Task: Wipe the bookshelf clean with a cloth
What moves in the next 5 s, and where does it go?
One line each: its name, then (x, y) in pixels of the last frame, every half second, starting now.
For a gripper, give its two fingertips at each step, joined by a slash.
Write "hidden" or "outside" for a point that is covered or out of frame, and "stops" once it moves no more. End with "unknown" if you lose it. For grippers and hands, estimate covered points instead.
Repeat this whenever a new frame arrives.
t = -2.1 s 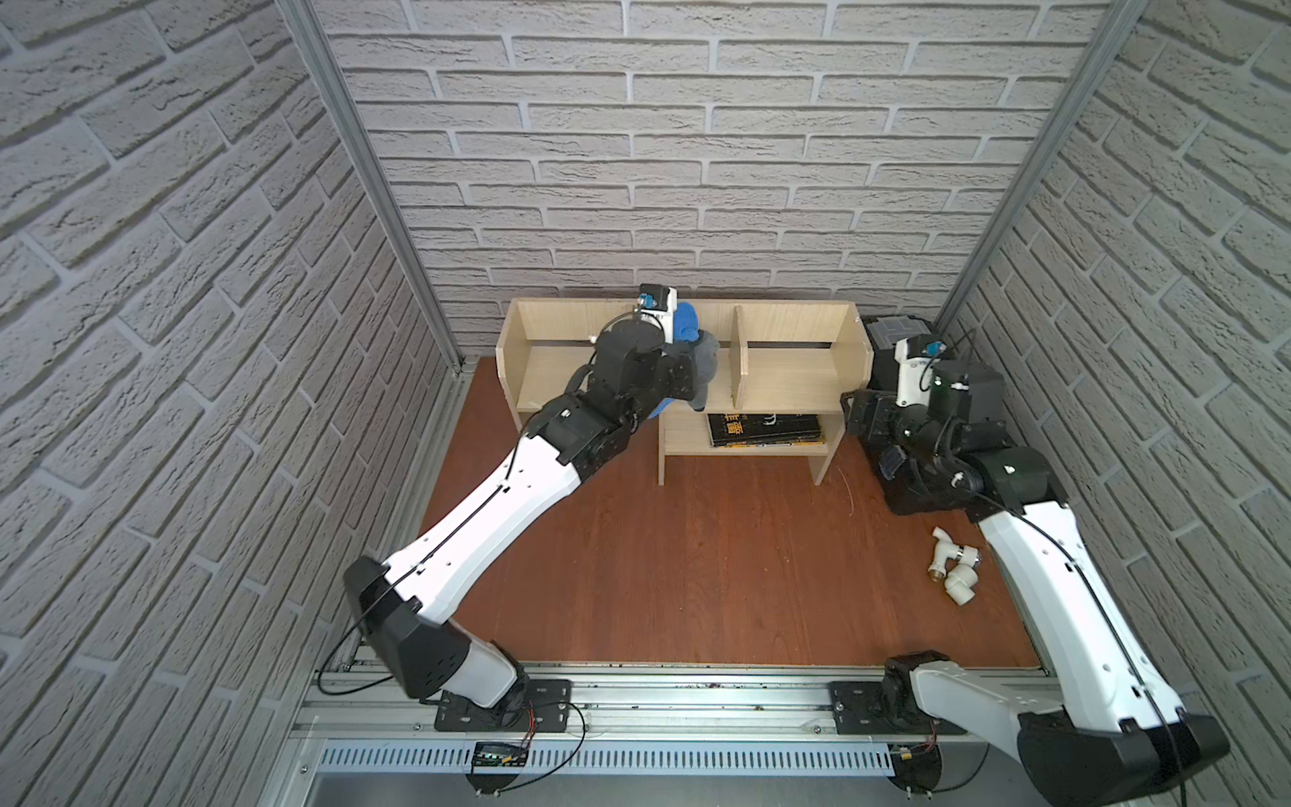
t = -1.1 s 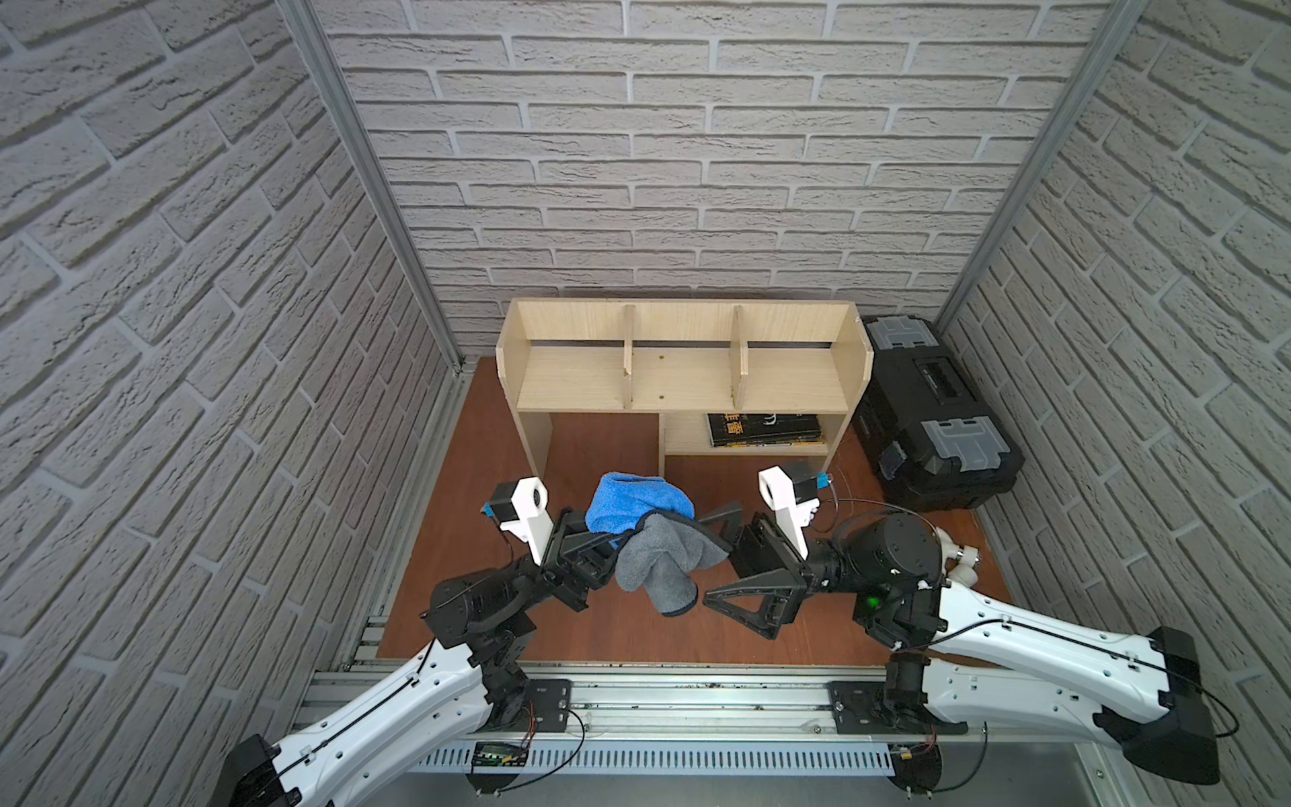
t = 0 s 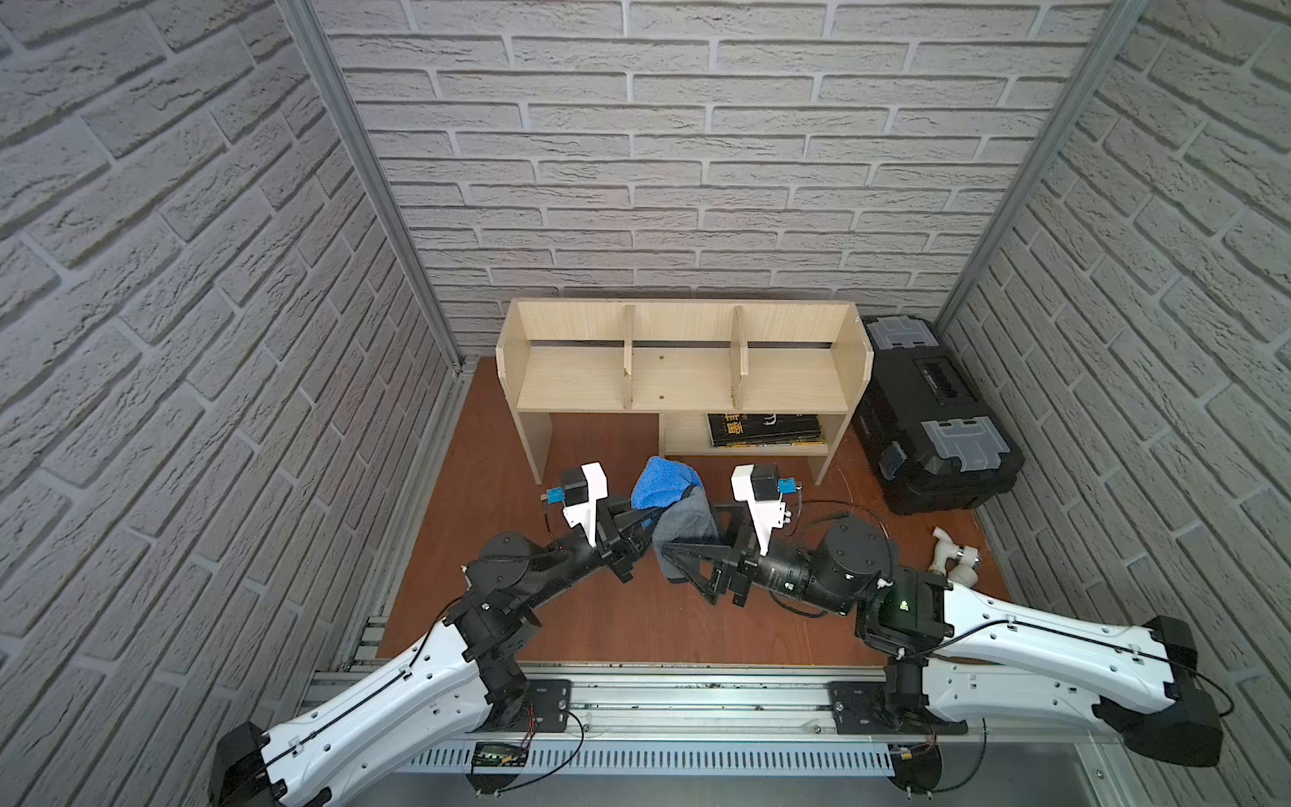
blue and grey cloth: (676, 514) (698, 503) (784, 443) (802, 351) (795, 368) (787, 383) (778, 377) (776, 374) (799, 379) (804, 394) (811, 380)
robot's left gripper: (673, 498)/(677, 505) (686, 489)/(694, 501) (531, 338)/(594, 338) (513, 379)/(565, 371) (475, 364)/(531, 353) (498, 386)/(541, 371) (516, 379)/(523, 378) (520, 390)/(526, 388) stops
robot's right gripper: (664, 548)/(682, 514) (694, 516)/(696, 514) (798, 441)/(803, 440) (798, 351)/(803, 350) (795, 386)/(799, 386) (780, 385)/(783, 385) (783, 378)/(787, 379) (764, 376)/(767, 376) (810, 382)/(814, 382) (775, 377)/(778, 377) (818, 372)/(821, 372)

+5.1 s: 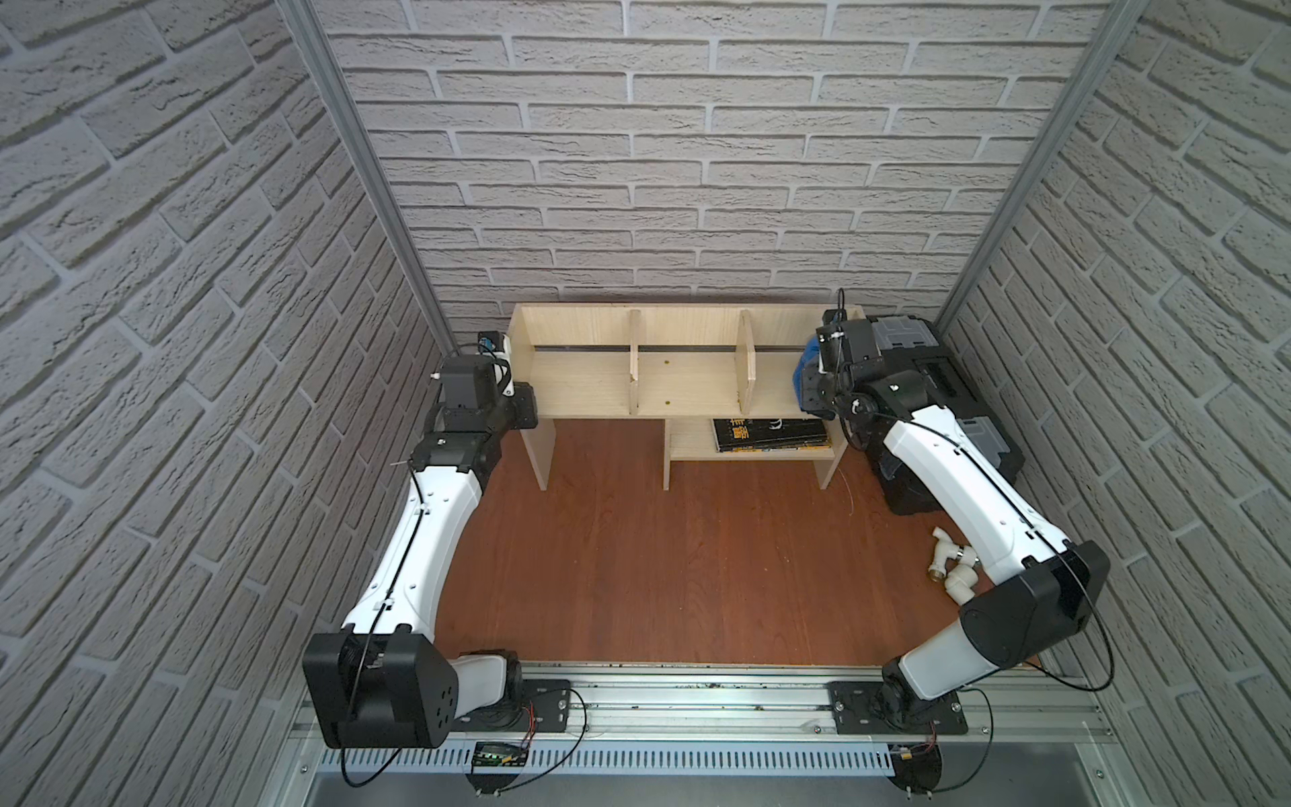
blue and grey cloth: (813, 377) (811, 375) (798, 369) (800, 375) (803, 375) (776, 348) (798, 368) (790, 395) (791, 386) stops
robot's right gripper: (822, 379)/(825, 379) (810, 395)/(814, 395) (803, 362)/(807, 362) (773, 379)/(777, 379) (819, 365)/(823, 365) (779, 334)/(782, 334) (824, 358)/(828, 357) (791, 396)/(795, 396) (812, 390)/(816, 390) (782, 368)/(785, 368) (807, 395)/(811, 395)

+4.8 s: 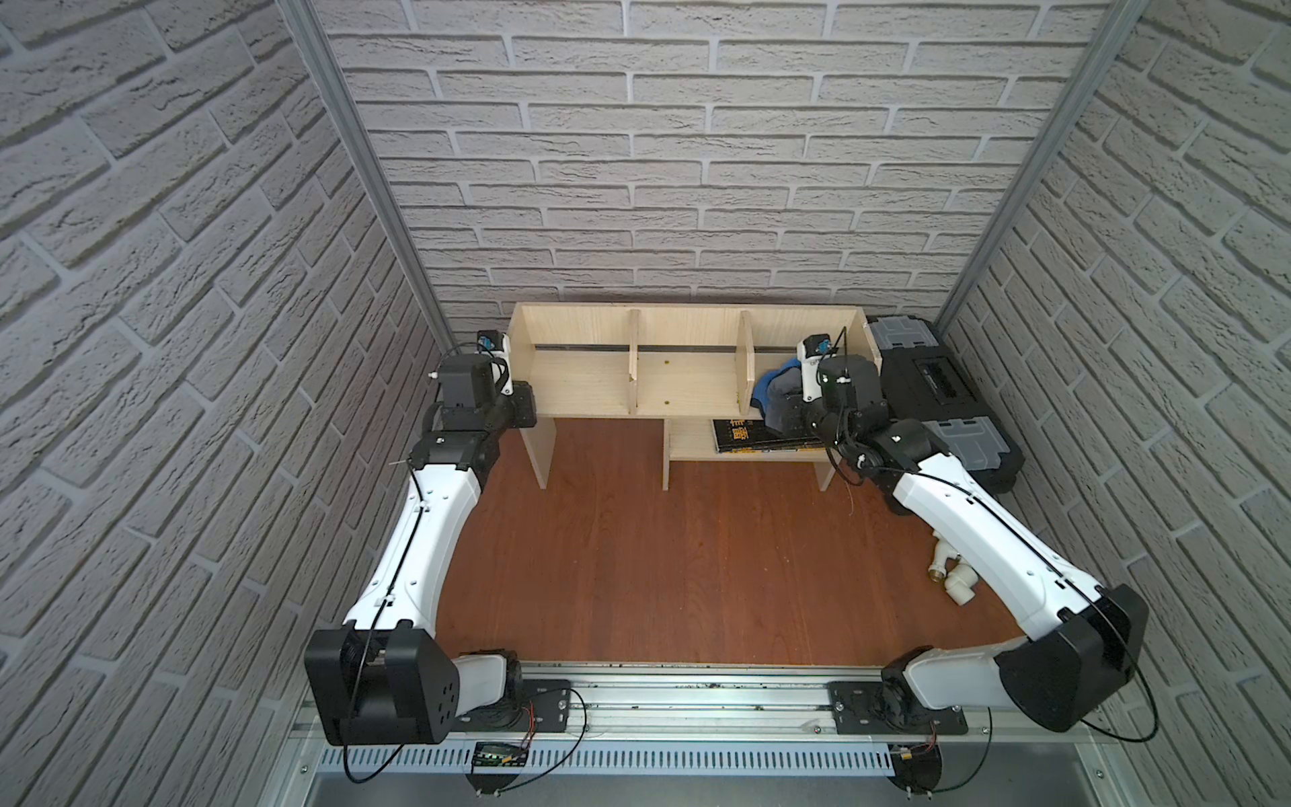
blue and grey cloth: (781, 397) (793, 361) (783, 299) (838, 332) (803, 338) (764, 365) (696, 343) (638, 345) (618, 376) (580, 353) (584, 387)
robot's right gripper: (789, 395)/(792, 395) (806, 354)/(810, 354) (795, 286)/(799, 286) (871, 323)/(875, 324) (776, 302)/(780, 302) (754, 359)/(758, 359) (709, 333)/(713, 332) (629, 337)/(633, 336) (623, 395)/(627, 393) (583, 347)/(587, 345) (575, 409)/(578, 407)

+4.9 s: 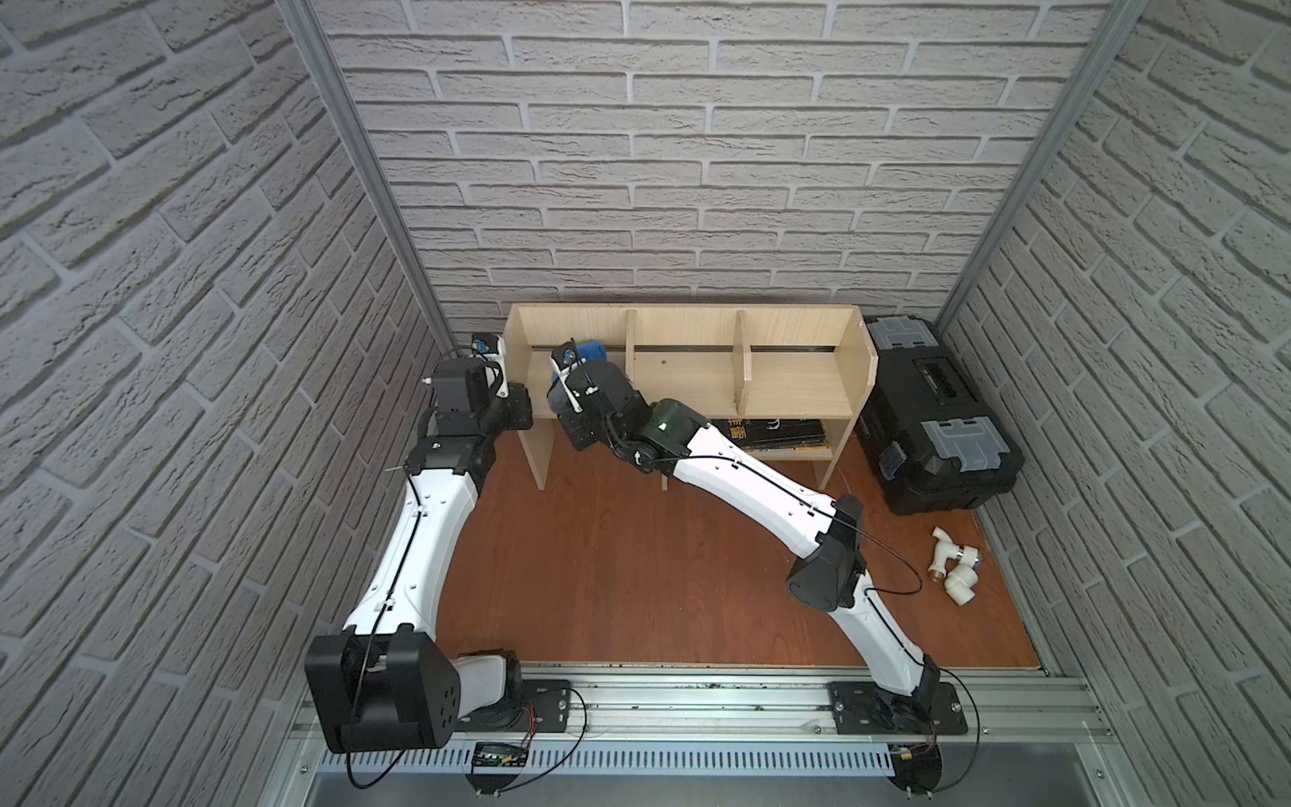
blue and grey cloth: (577, 383) (613, 403) (696, 359) (670, 377) (700, 385) (742, 491) (737, 545) (737, 559) stops
robot's left gripper: (512, 389)/(519, 388) (512, 389)/(519, 388) (512, 389)/(519, 388) (512, 389)/(519, 388) (512, 389)/(519, 388) (512, 392)/(518, 391) (468, 402)/(525, 389) (494, 468)/(546, 455) (479, 496)/(527, 486) (501, 485)/(547, 481) (500, 485)/(546, 479)
robot's right gripper: (573, 402)/(577, 400) (622, 404)/(626, 401) (699, 355)/(703, 354) (668, 390)/(671, 389) (701, 401)/(704, 400) (746, 493)/(749, 490) (733, 552)/(747, 545) (763, 505)/(820, 495) (893, 506)/(950, 527) (829, 469)/(877, 472) (824, 465)/(871, 467)

